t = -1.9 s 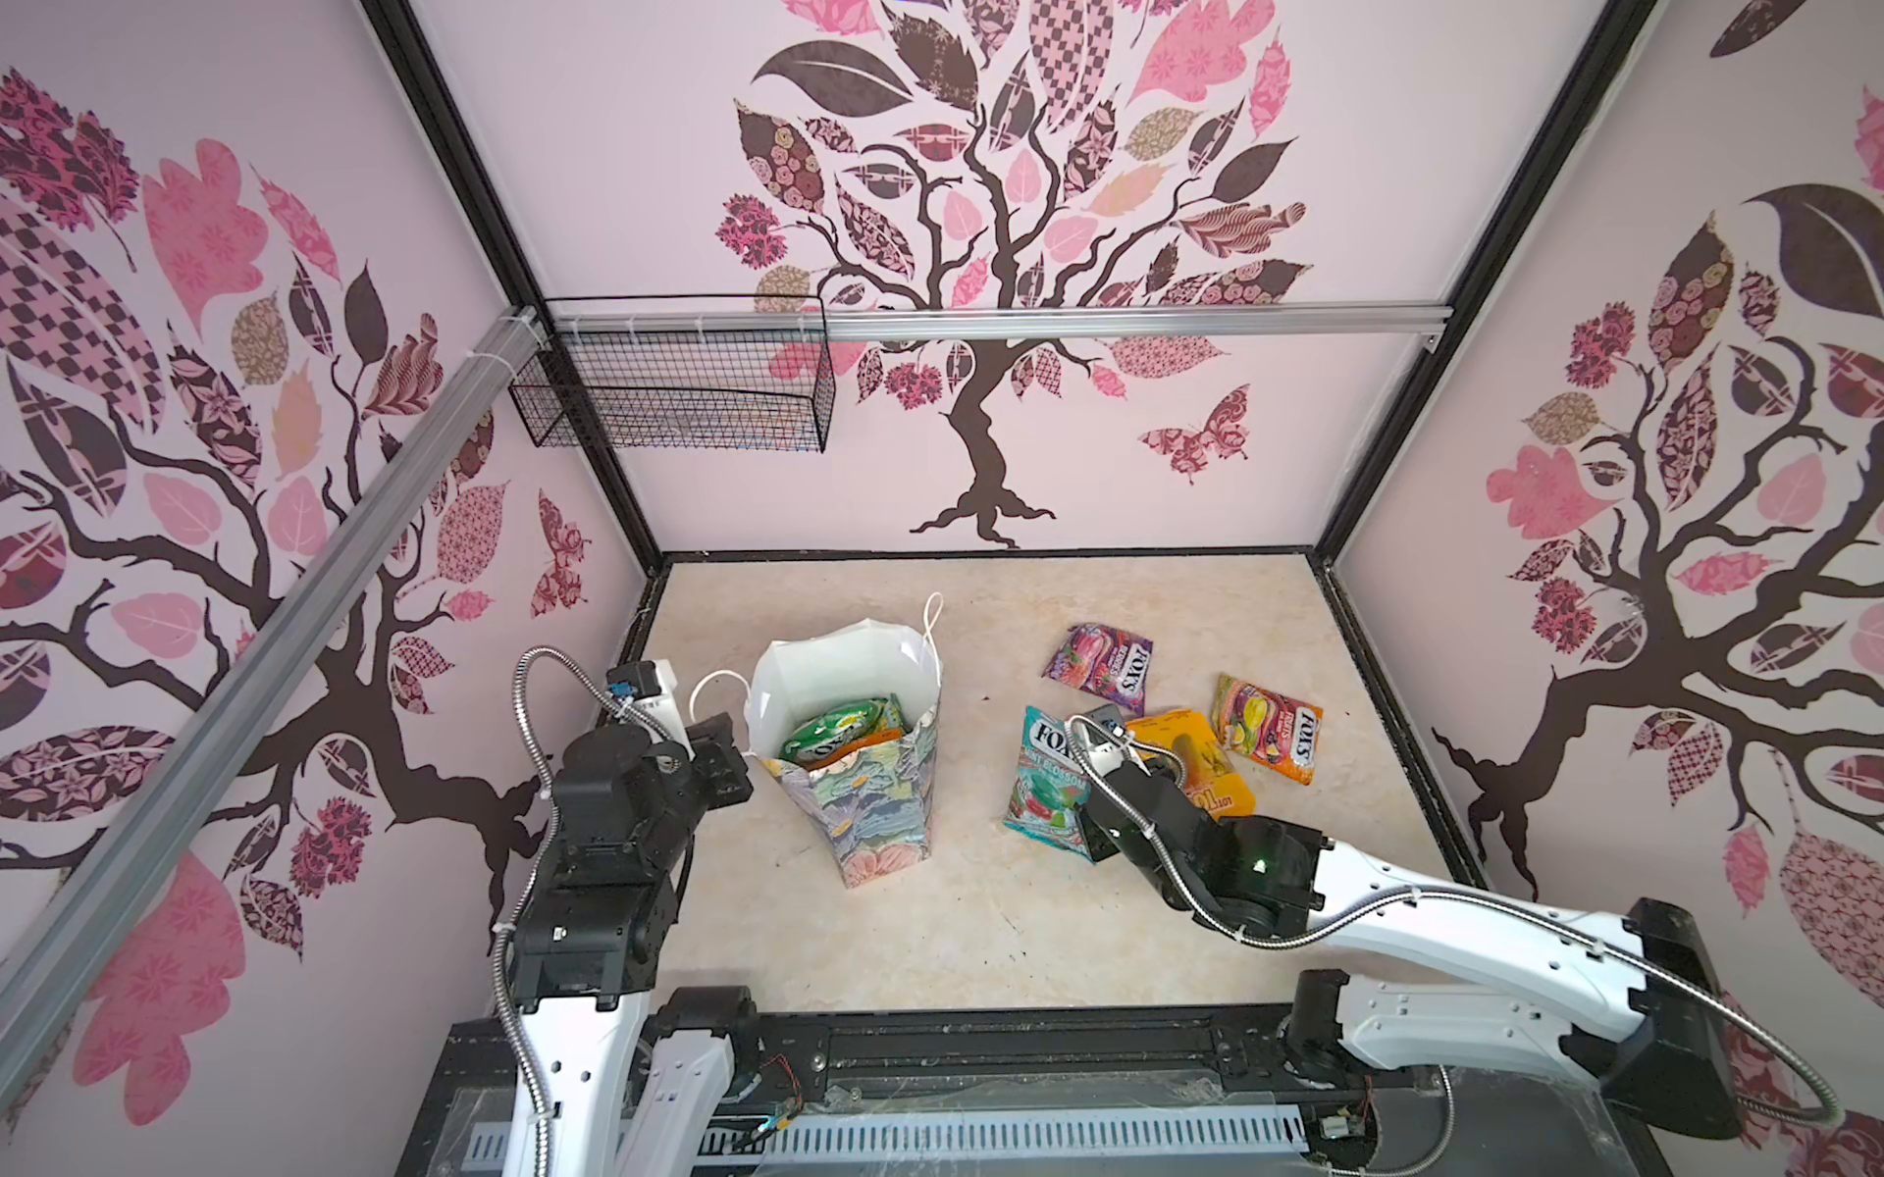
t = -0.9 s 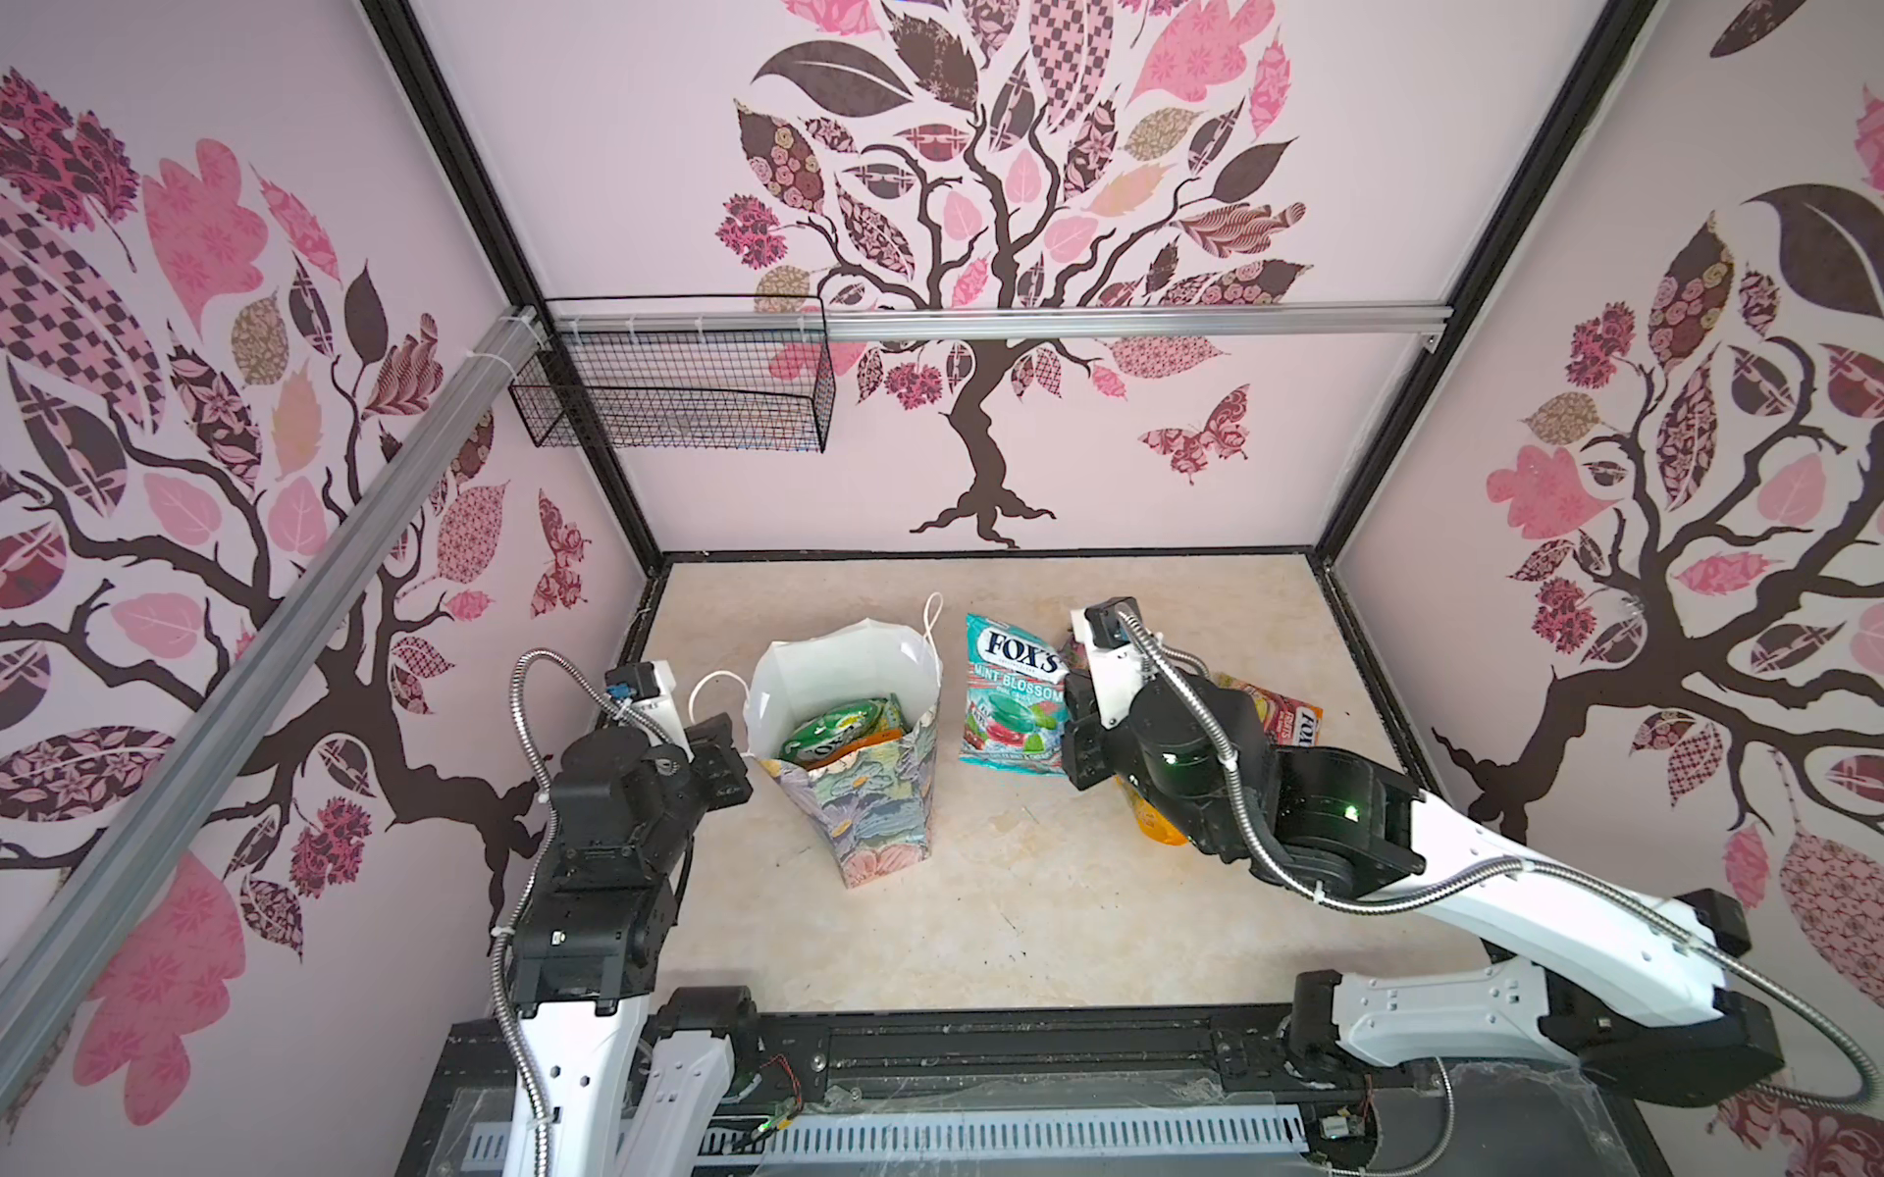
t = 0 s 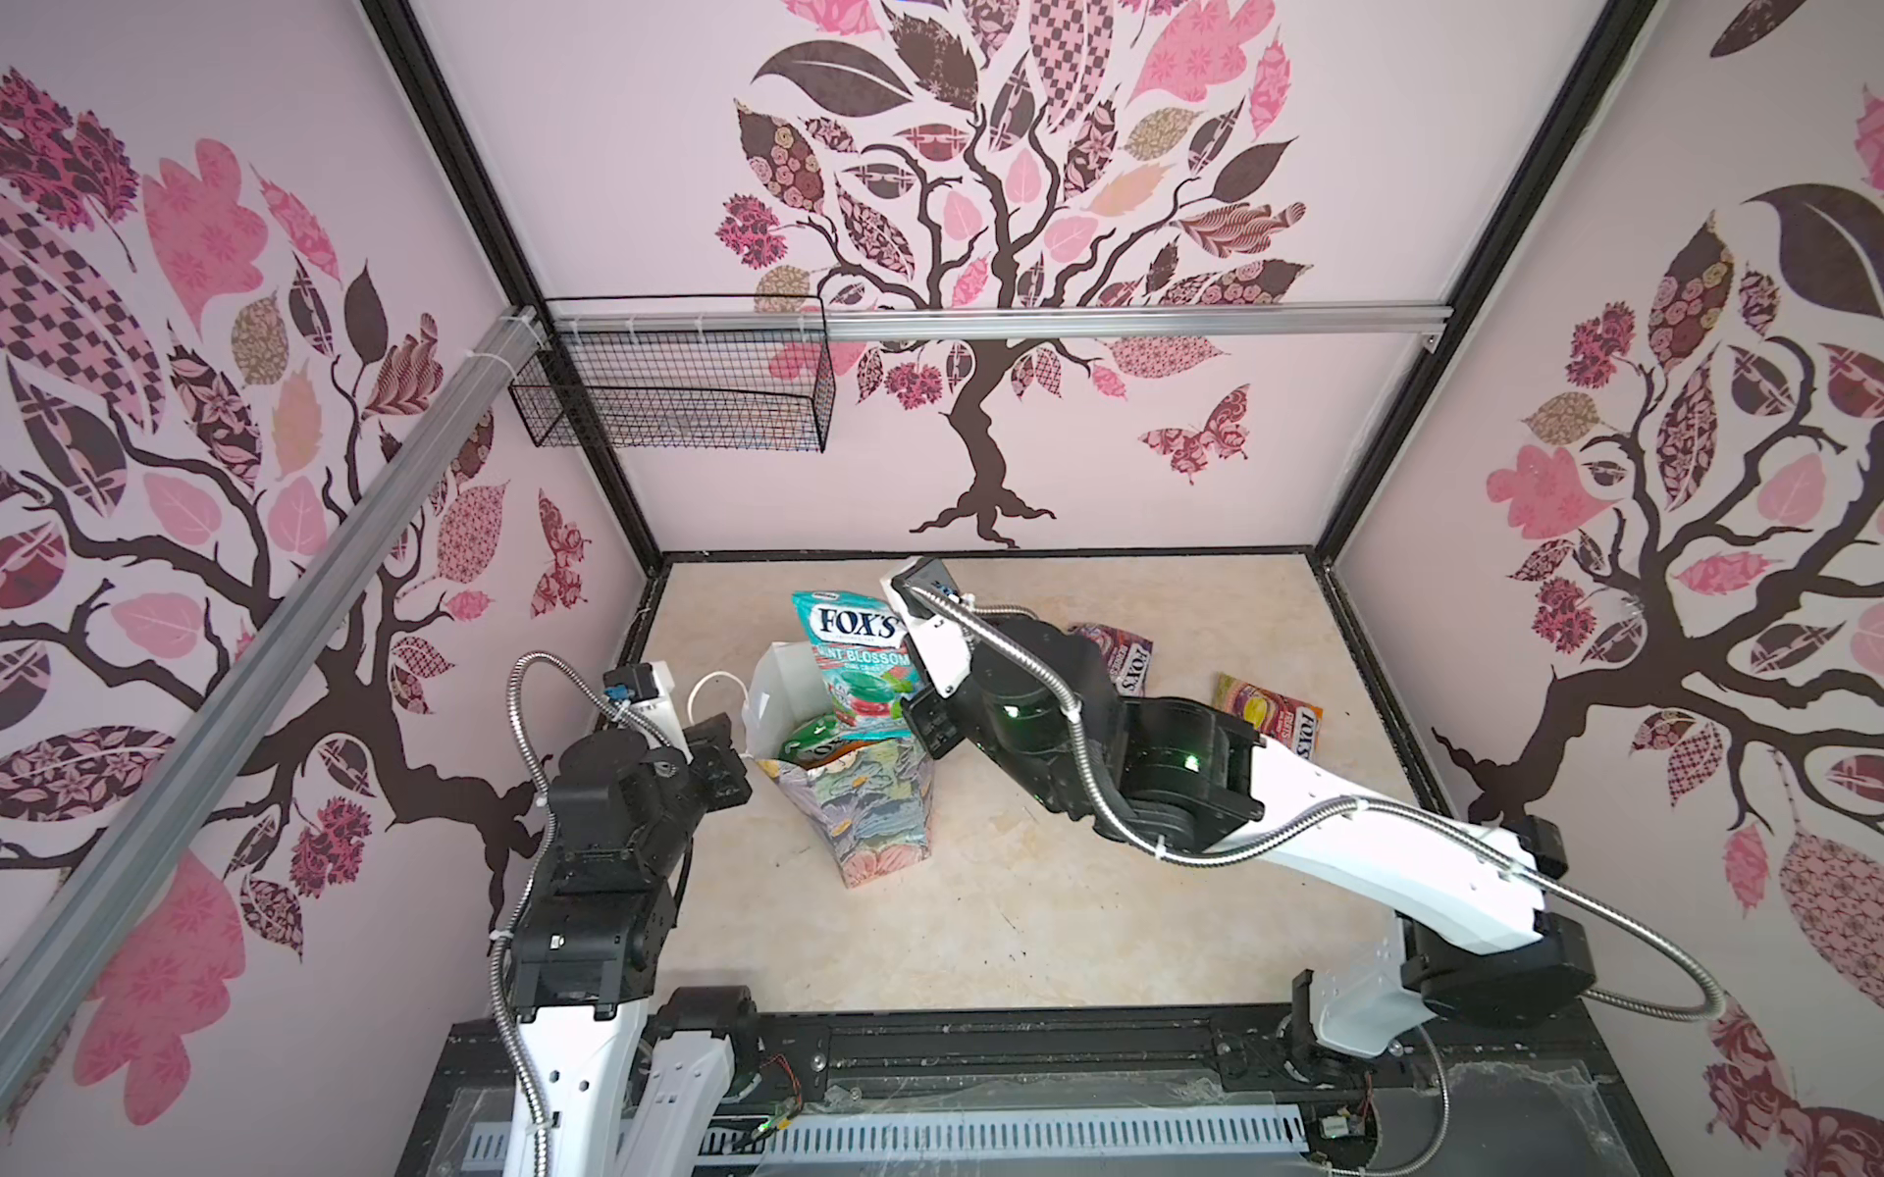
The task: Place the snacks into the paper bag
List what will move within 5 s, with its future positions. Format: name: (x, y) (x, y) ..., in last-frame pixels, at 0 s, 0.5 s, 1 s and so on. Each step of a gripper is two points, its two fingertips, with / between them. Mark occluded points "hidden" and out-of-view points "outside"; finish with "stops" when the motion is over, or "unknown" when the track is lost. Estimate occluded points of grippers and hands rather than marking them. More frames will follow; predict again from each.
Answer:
teal Fox's candy bag: (862, 665) (821, 665) (833, 680) (821, 706) (839, 718) (839, 721) hidden hidden hidden hidden hidden
right gripper: (901, 700)/(907, 691) (857, 659)/(862, 650) (866, 653)/(871, 644) (851, 674)/(857, 665) (868, 680)/(874, 671) (866, 686)/(877, 662) (863, 668)/(877, 640) (878, 694)/(895, 664) (1001, 719)/(1003, 690) (1125, 757)/(1125, 721) (1146, 771)/(1150, 733)

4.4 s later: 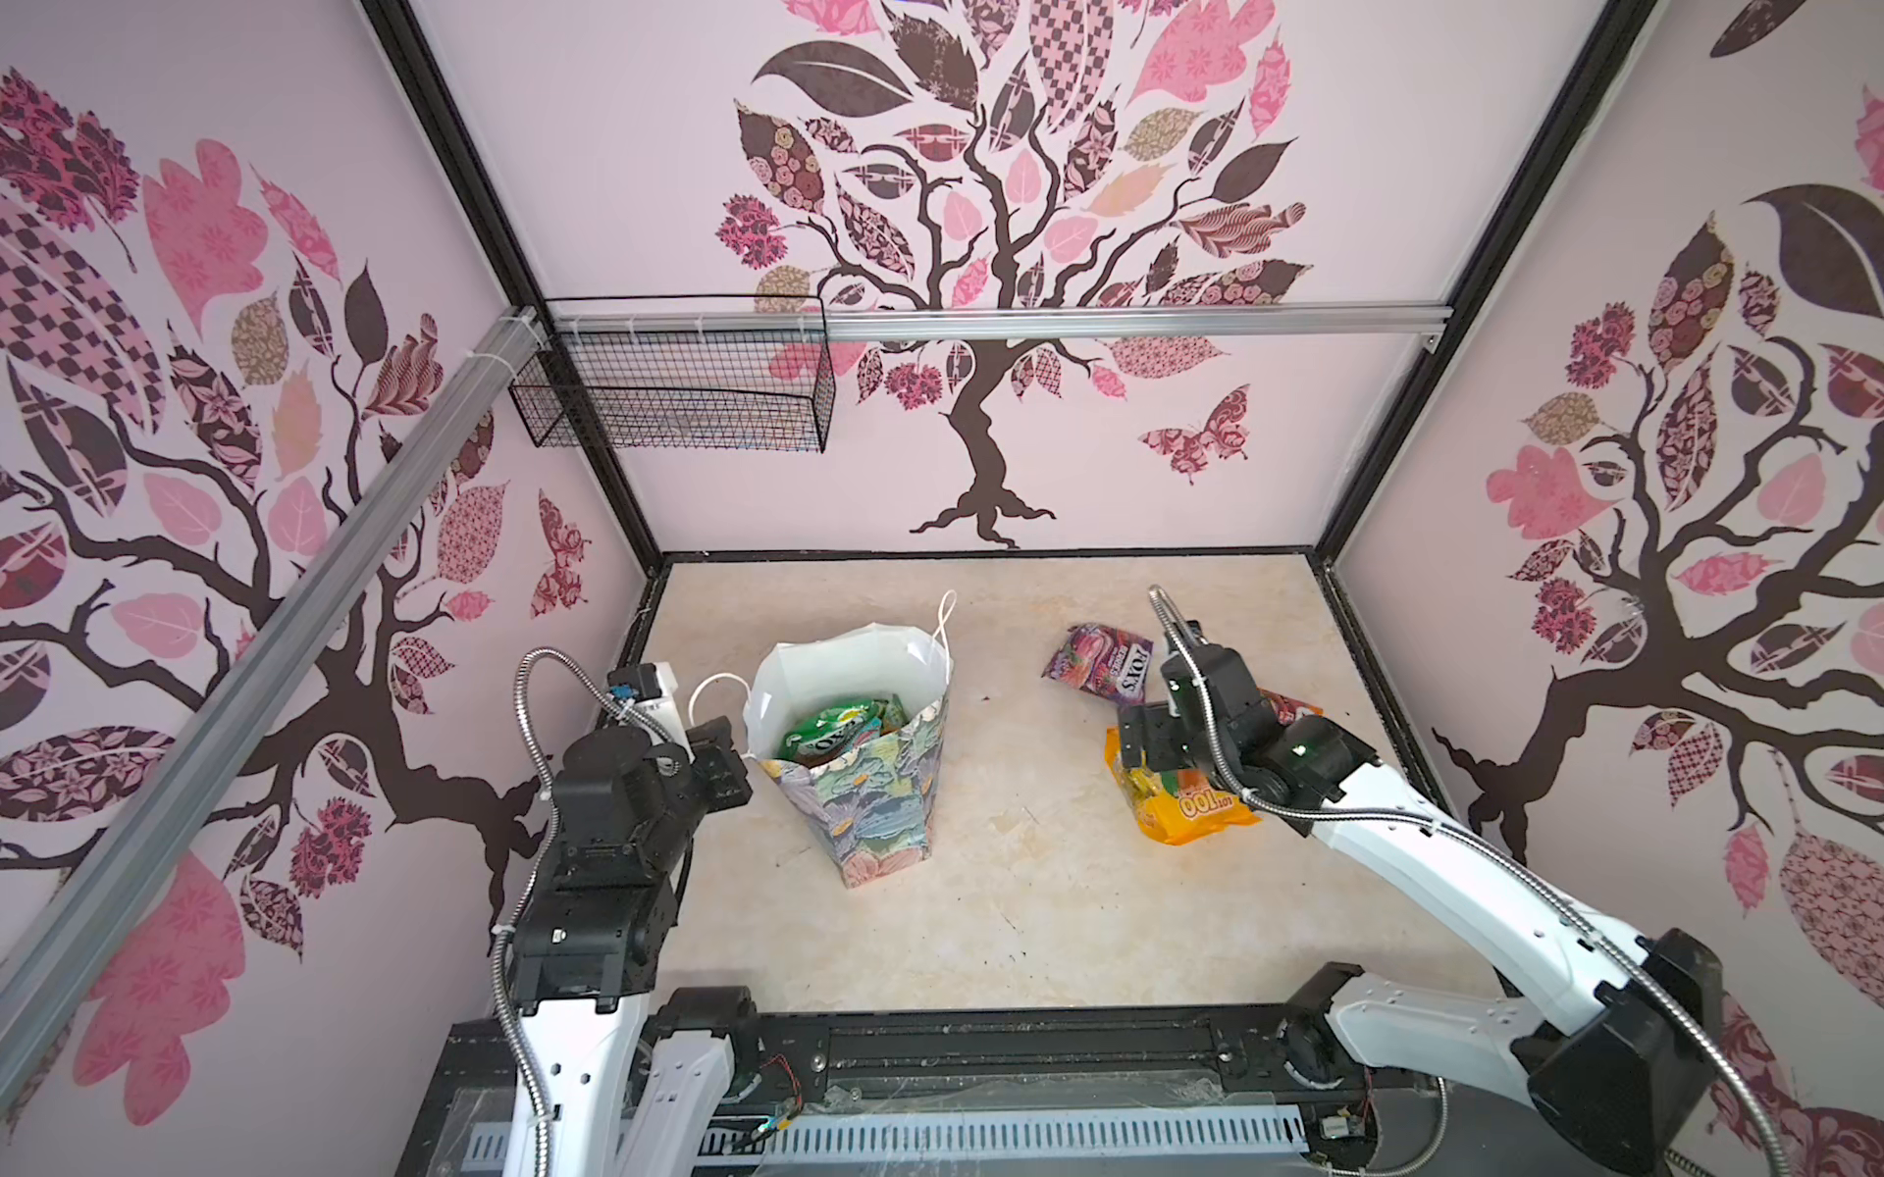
yellow snack pouch: (1181, 774) (1181, 774) (1181, 774) (1178, 774) (1129, 760) (1121, 745) stops
right gripper: (1122, 753)/(1122, 718) (1138, 770)/(1141, 732) (1186, 771)/(1197, 735) (1178, 768)/(1187, 752) (1116, 791)/(1125, 774) (1160, 719)/(1171, 686) (1191, 696)/(1205, 660) (1196, 703)/(1211, 666) (1184, 743)/(1203, 707) (1206, 701)/(1229, 664) (1215, 686)/(1234, 650)

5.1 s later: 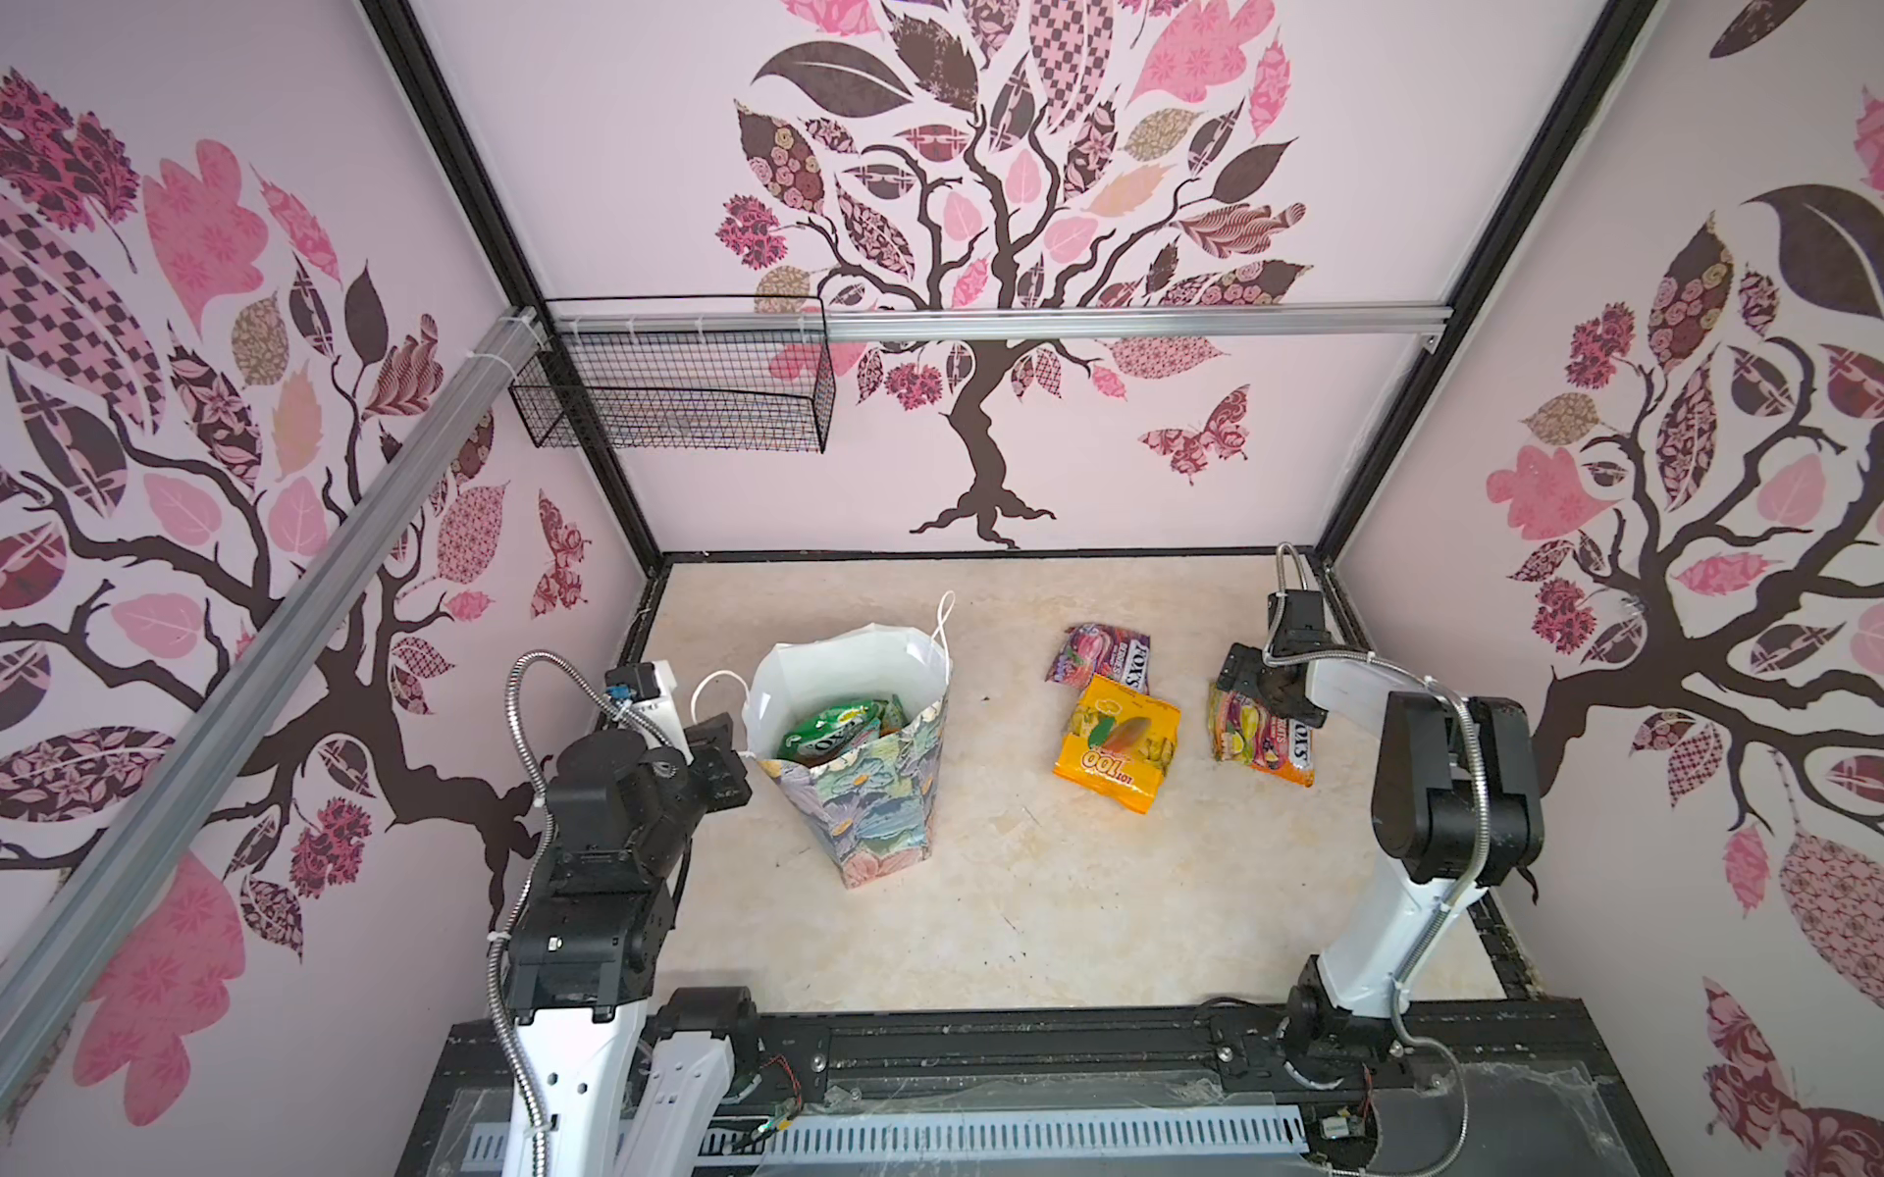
orange Fox's candy bag: (1263, 736) (1247, 748) (1218, 764) (1217, 773) (1216, 777) (1216, 777) (1216, 777) (1213, 777) (1230, 762) (1219, 736) (1164, 720)
right gripper: (1216, 686)/(1233, 650) (1207, 714)/(1222, 686) (1198, 760)/(1214, 732) (1212, 761)/(1233, 731) (1230, 765)/(1256, 735) (1239, 756)/(1266, 727) (1245, 759)/(1272, 730) (1245, 756)/(1257, 744) (1251, 724)/(1260, 715) (1233, 691)/(1239, 683) (1169, 670)/(1175, 661)

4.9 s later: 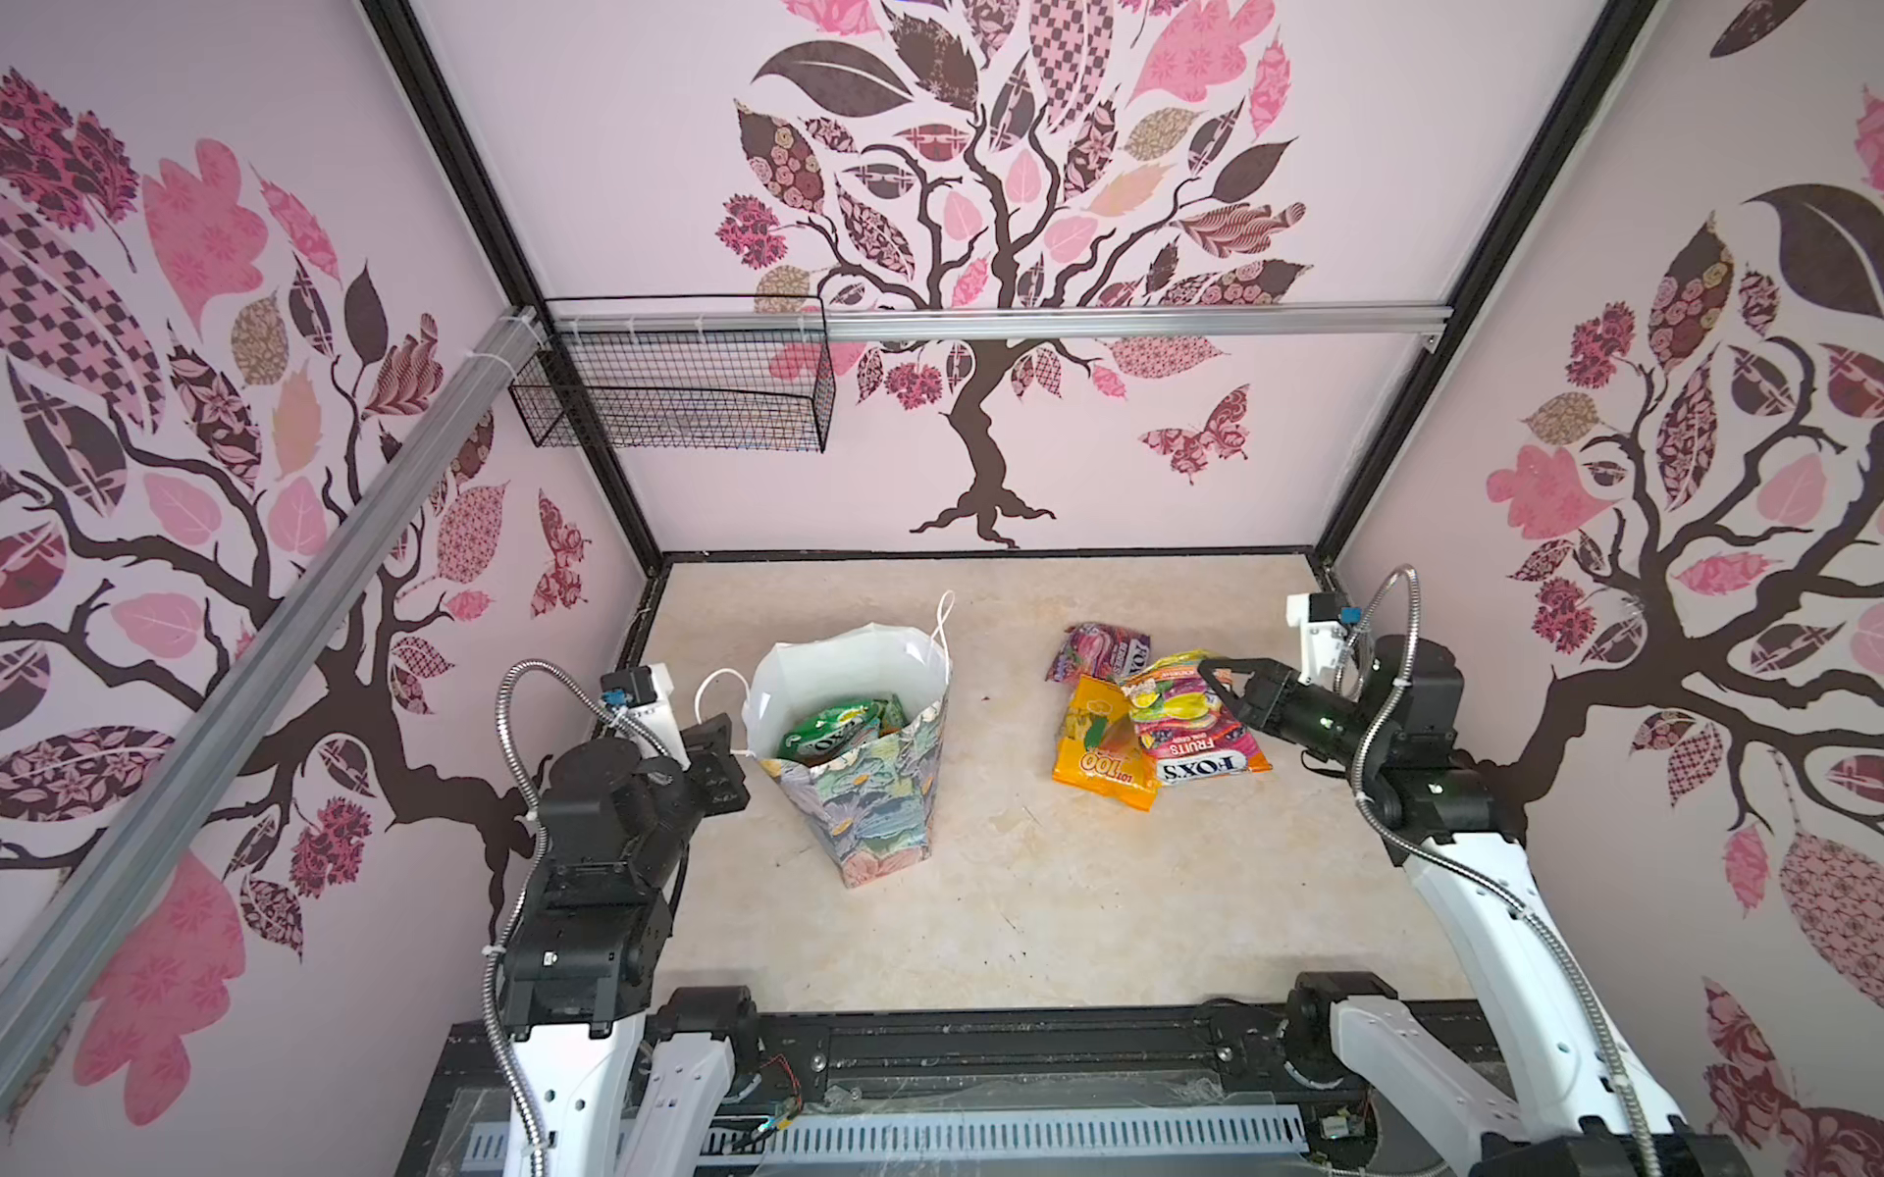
orange Fox's candy bag: (1189, 721) (1063, 715) (954, 678) (877, 655) (856, 658) (851, 674) (851, 697) (851, 712) (843, 734) stops
right gripper: (1198, 671)/(1204, 662) (1054, 668)/(1060, 659) (947, 627)/(953, 619) (863, 602)/(869, 593) (826, 606)/(832, 597) (815, 624)/(821, 615) (811, 652)/(817, 643) (810, 674)/(815, 659) (806, 668)/(823, 648) (849, 688)/(873, 667) (965, 741)/(983, 718)

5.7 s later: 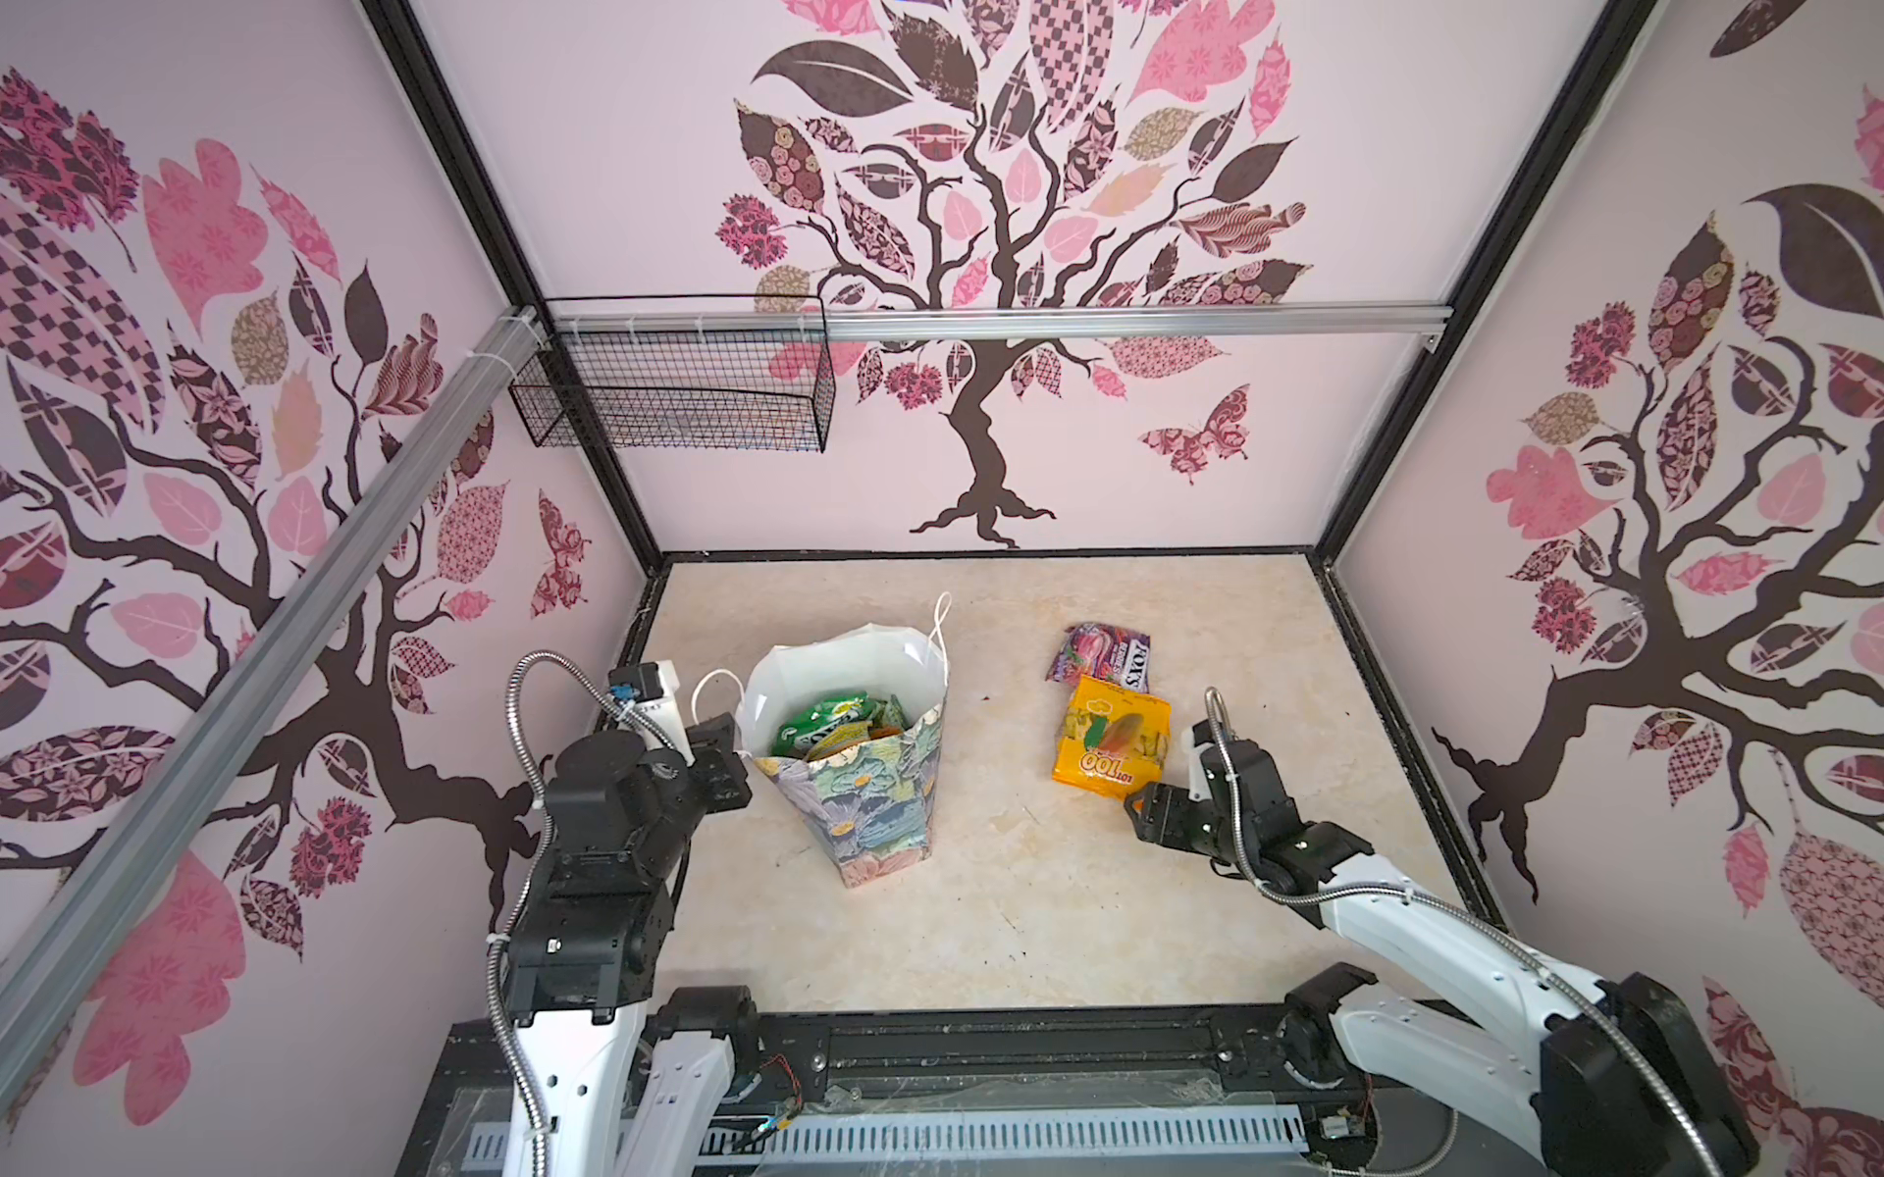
right gripper: (1127, 815)/(1136, 789) (1118, 808)/(1127, 782) (1115, 803)/(1126, 780) (1106, 802)/(1119, 784) (1089, 809)/(1107, 789) (1070, 806)/(1093, 789) (1066, 801)/(1092, 783) (1076, 790)/(1100, 775) (1089, 791)/(1105, 778) (1101, 781)/(1111, 771) (1091, 772)/(1100, 763)

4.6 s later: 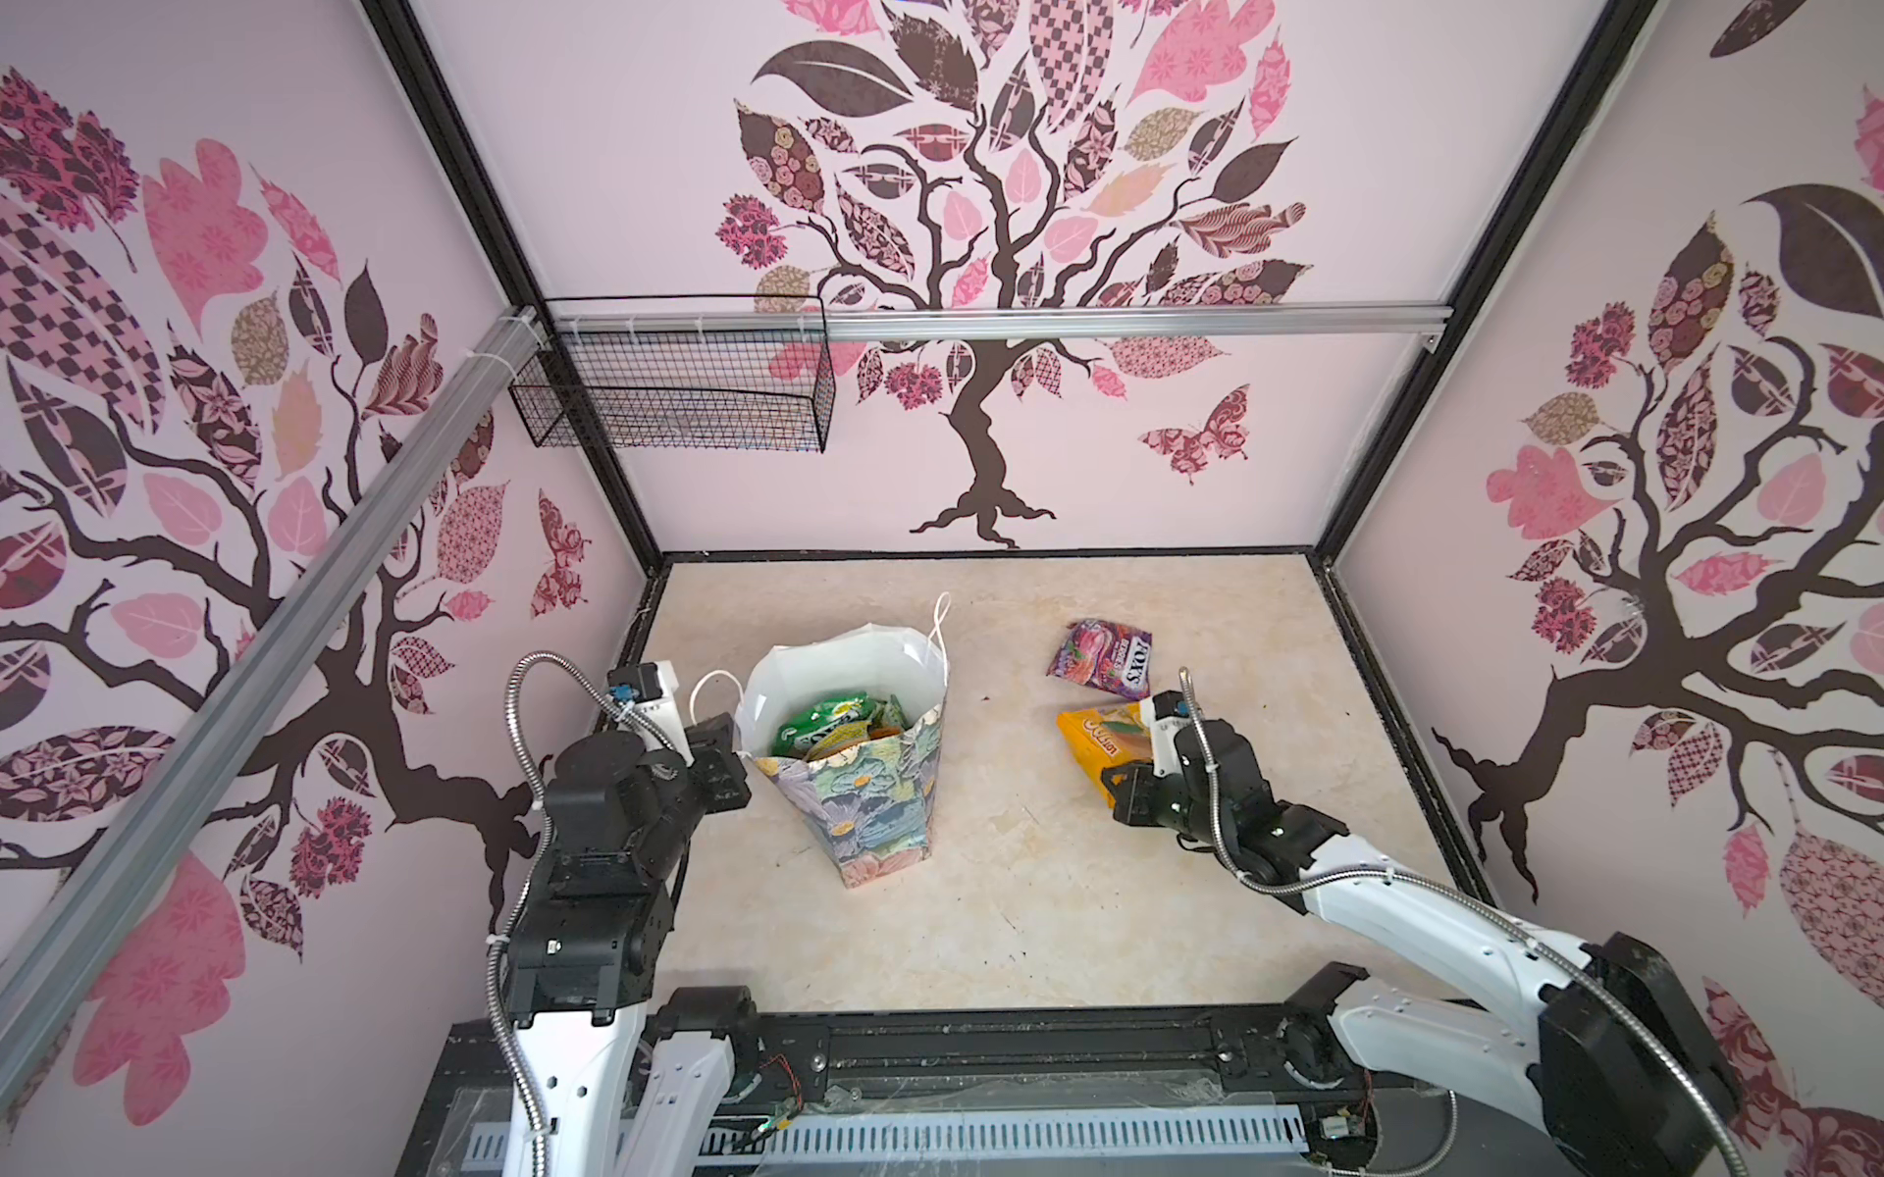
yellow snack pouch: (1122, 756) (1106, 760) (1087, 762) (1057, 709) (965, 670) (877, 666) (844, 665) (825, 665) (820, 677) (816, 692) (821, 697)
right gripper: (1104, 777)/(1113, 768) (1085, 770)/(1094, 761) (1064, 759)/(1073, 750) (1043, 707)/(1051, 698) (959, 671)/(968, 659) (853, 656)/(862, 646) (814, 652)/(823, 643) (793, 648)/(802, 639) (792, 665)/(801, 656) (800, 690)/(808, 681) (815, 697)/(824, 689)

